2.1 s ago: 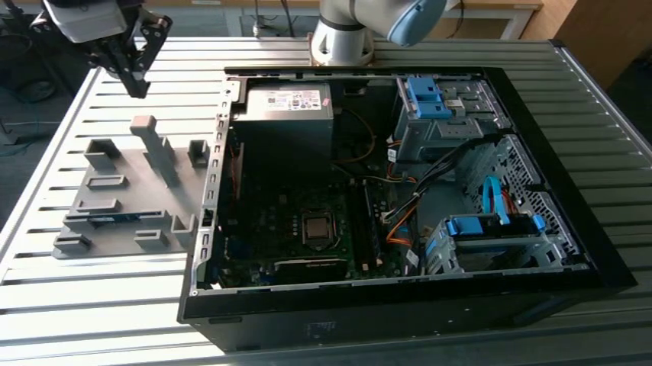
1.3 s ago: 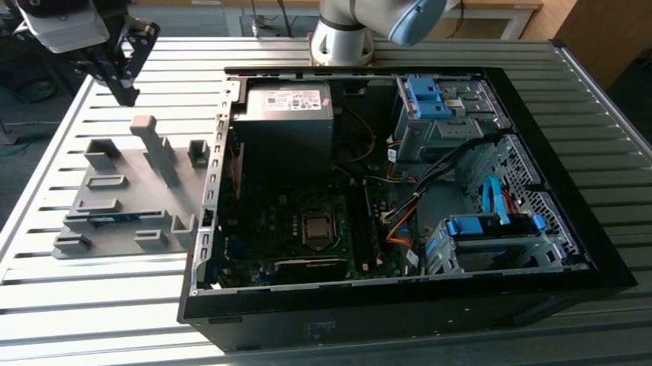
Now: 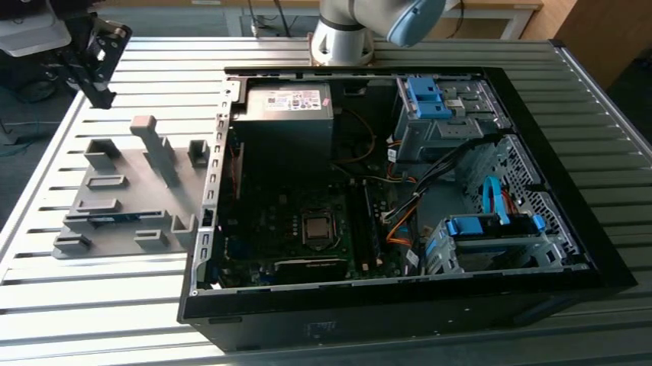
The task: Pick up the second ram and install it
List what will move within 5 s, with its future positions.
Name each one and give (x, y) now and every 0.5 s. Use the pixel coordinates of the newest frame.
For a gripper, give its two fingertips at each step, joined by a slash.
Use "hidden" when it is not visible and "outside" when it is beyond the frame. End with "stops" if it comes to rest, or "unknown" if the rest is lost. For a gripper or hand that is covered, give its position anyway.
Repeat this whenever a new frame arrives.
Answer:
gripper: (107, 105)/(106, 105) (96, 106)/(96, 106) (86, 107)/(86, 107) (77, 108)/(76, 108) (69, 108)/(68, 108) (62, 109)/(61, 109) stops

